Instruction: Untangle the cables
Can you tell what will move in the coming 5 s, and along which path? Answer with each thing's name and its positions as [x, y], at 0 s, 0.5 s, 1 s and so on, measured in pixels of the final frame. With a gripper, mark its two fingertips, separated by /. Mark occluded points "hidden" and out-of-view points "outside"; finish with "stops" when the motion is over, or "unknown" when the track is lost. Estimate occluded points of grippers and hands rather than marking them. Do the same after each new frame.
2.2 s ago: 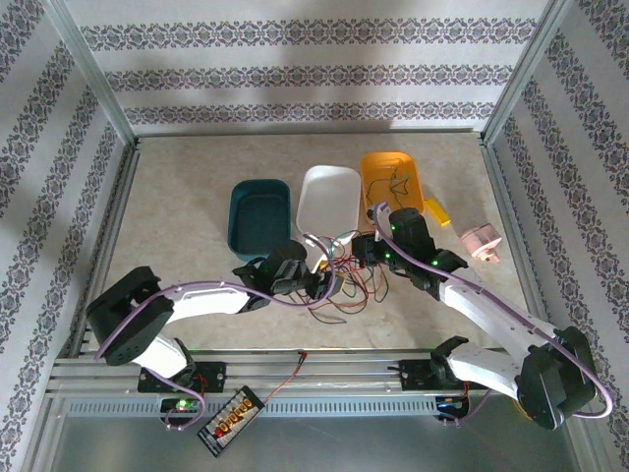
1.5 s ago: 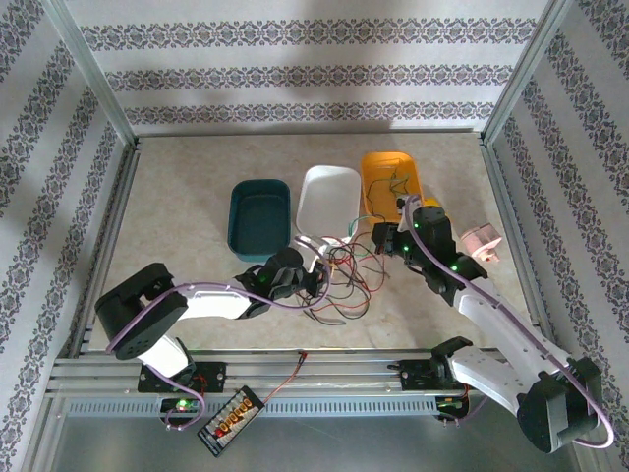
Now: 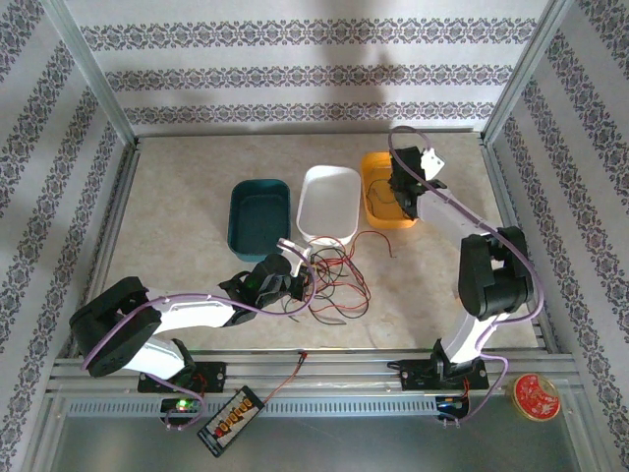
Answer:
black cable: [329, 264] [329, 263] [329, 262] [328, 261] [344, 216] [355, 182] [345, 163] [339, 178] [333, 193] [326, 208] [326, 208]
robot's left gripper: [313, 267]/[313, 267] [312, 267]/[312, 267] [311, 268]/[311, 268] [308, 267]/[314, 270] [309, 272]/[311, 273] [308, 274]/[310, 275] [304, 272]/[310, 275] [300, 273]/[307, 276] stops
robot's right gripper: [405, 176]/[415, 184] [394, 203]/[406, 211] [339, 254]/[353, 253] [337, 252]/[337, 252] [356, 196]/[357, 196] [371, 153]/[371, 153] [367, 122]/[367, 122] [342, 152]/[342, 152] [337, 195]/[337, 195] [346, 180]/[361, 184] [336, 252]/[350, 250]

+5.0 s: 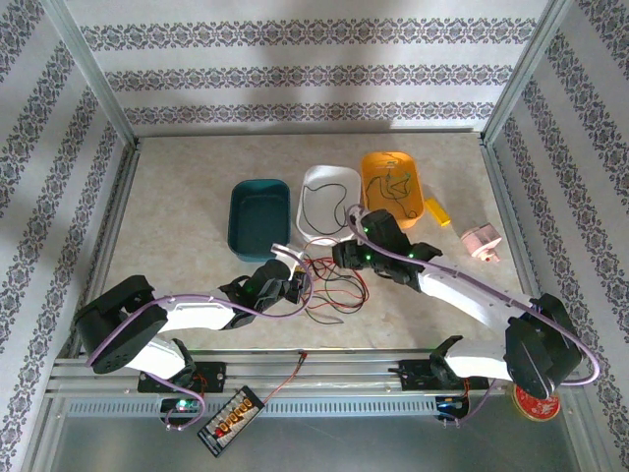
black cable: [339, 283] [339, 283] [339, 277] [348, 264] [357, 251] [369, 237] [385, 224] [374, 224] [378, 228] [402, 207] [412, 183]
black cable: [324, 285] [324, 285] [324, 285] [328, 284] [331, 282] [335, 281] [340, 281] [340, 281] [340, 281] [333, 280] [321, 279]
robot's left gripper: [298, 269]/[307, 273] [300, 267]/[309, 271] [301, 266]/[309, 270] [299, 269]/[311, 274] [298, 273]/[310, 278] [298, 274]/[309, 280] [297, 277]/[308, 283] [296, 277]/[309, 284] [335, 249]/[353, 264] [332, 267]/[333, 267] [307, 274]/[312, 276]
robot's right gripper: [336, 251]/[350, 249] [329, 279]/[343, 274] [341, 262]/[341, 261] [365, 191]/[365, 190] [392, 162]/[392, 162] [436, 143]/[436, 143] [462, 106]/[463, 106] [385, 87]/[385, 87] [401, 121]/[401, 121] [443, 122]/[444, 122] [453, 82]/[453, 82]

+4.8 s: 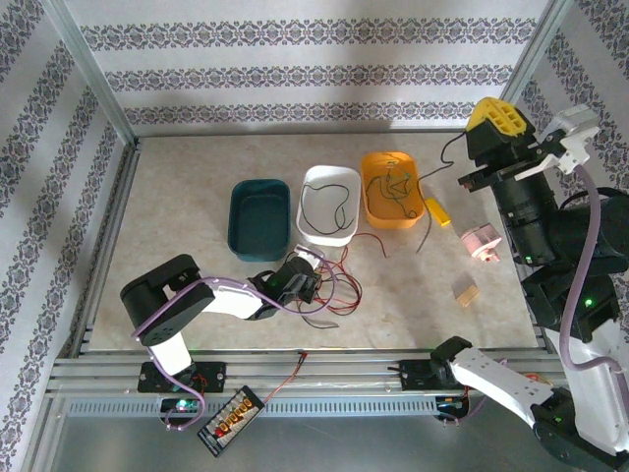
black cable: [435, 184] [380, 182] [342, 187] [340, 204] [336, 205] stops
black cable: [323, 279] [319, 279] [319, 279] [319, 279] [319, 279] [319, 279] [319, 279] [319, 279] [326, 270] [336, 237] [350, 196]
robot's left gripper: [312, 273]/[316, 275] [301, 273]/[309, 277] [294, 272]/[306, 277] [293, 272]/[306, 277] [293, 269]/[305, 274] [292, 265]/[305, 271] [290, 264]/[303, 269] [289, 264]/[303, 269] [287, 268]/[301, 273] stops
robot's right gripper: [477, 102]/[477, 102] [385, 75]/[385, 75] [354, 108]/[354, 108] [337, 180]/[337, 180] [327, 194]/[339, 195] [342, 190]/[360, 191] [331, 263]/[347, 258] [341, 283]/[353, 279] [354, 269]/[354, 269] [389, 218]/[389, 218] [422, 154]/[422, 154]

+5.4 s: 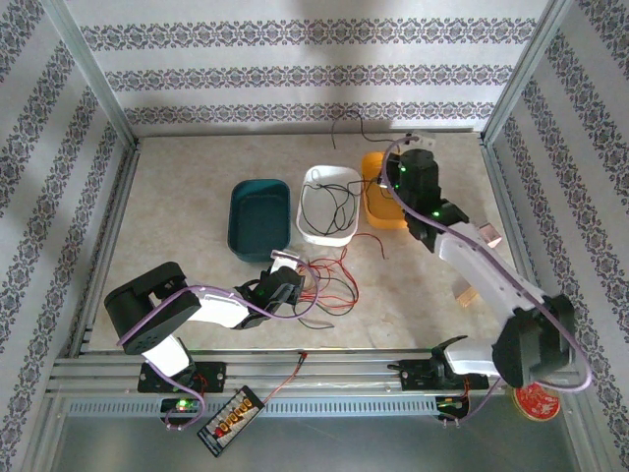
black cable: [361, 164] [345, 187] [335, 199] [331, 207] stops
black cable: [325, 302] [325, 302] [325, 302] [325, 302] [325, 302] [325, 302] [324, 301] [322, 291] [328, 257] [335, 224] [339, 197]
robot's right gripper: [394, 156]/[395, 156] [376, 185]/[376, 185] [364, 200]/[364, 200] [342, 205]/[356, 211] [343, 225]/[360, 226] [339, 291]/[349, 287] [342, 290]/[351, 287] [348, 275]/[348, 275] [369, 234]/[369, 234] [396, 182]/[396, 182] [360, 190]/[360, 190]

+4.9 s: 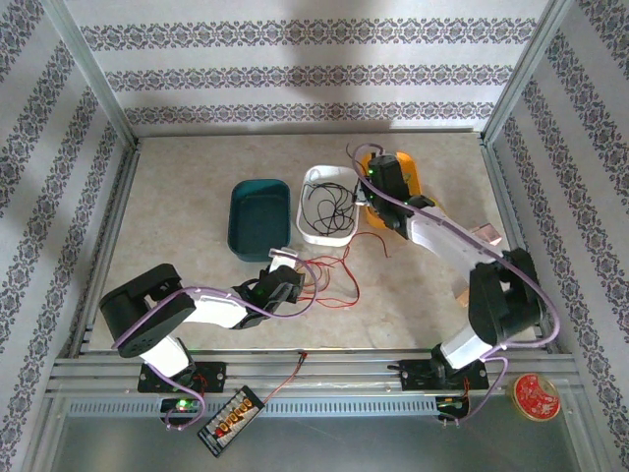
black cable: [340, 197] [336, 201] [331, 205] stops
red cable: [345, 270] [345, 270] [345, 270] [345, 270] [345, 270] [345, 270] [345, 270] [345, 268] [349, 258] [366, 214] [385, 202]
red cable: [326, 281] [326, 281] [326, 281] [326, 281] [326, 281] [326, 281] [326, 281] [327, 281] [330, 279] [337, 269] [341, 274]
robot's right gripper: [365, 184]/[365, 184] [340, 201]/[353, 205] [342, 213]/[358, 213] [335, 267]/[349, 264] [326, 285]/[339, 280] [330, 303]/[343, 297] [331, 306]/[345, 299] [338, 306]/[345, 303] [348, 262]/[348, 262] [374, 207]/[374, 207] [416, 184]/[416, 184]

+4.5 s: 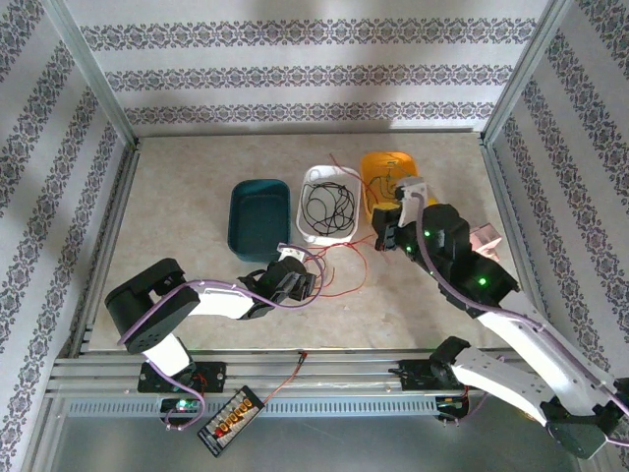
red cable: [366, 214] [385, 202] [401, 179] [431, 170] [468, 175] [496, 180] [501, 180] [458, 169] [438, 164] [449, 159] [460, 184]
red cable: [337, 269] [341, 274] [341, 270] [345, 268] [351, 269] [354, 268] [358, 265] [353, 267] [349, 263] [345, 254] [329, 232]
robot's left gripper: [287, 269]/[309, 276] [288, 268]/[309, 276] [288, 268]/[309, 275] [288, 269]/[309, 276] [287, 269]/[308, 276] [286, 269]/[307, 276] [278, 274]/[299, 280] [294, 267]/[316, 280] [365, 253]/[383, 274] [379, 260]/[383, 264] [352, 260]/[352, 260]
robot's right gripper: [374, 208]/[374, 208] [416, 184]/[416, 184] [416, 158]/[416, 158] [449, 141]/[449, 141] [497, 134]/[497, 134] [547, 123]/[547, 123] [549, 121]/[549, 121] [461, 137]/[461, 137] [456, 134]/[456, 134] [464, 130]/[464, 130] [469, 147]/[469, 147]

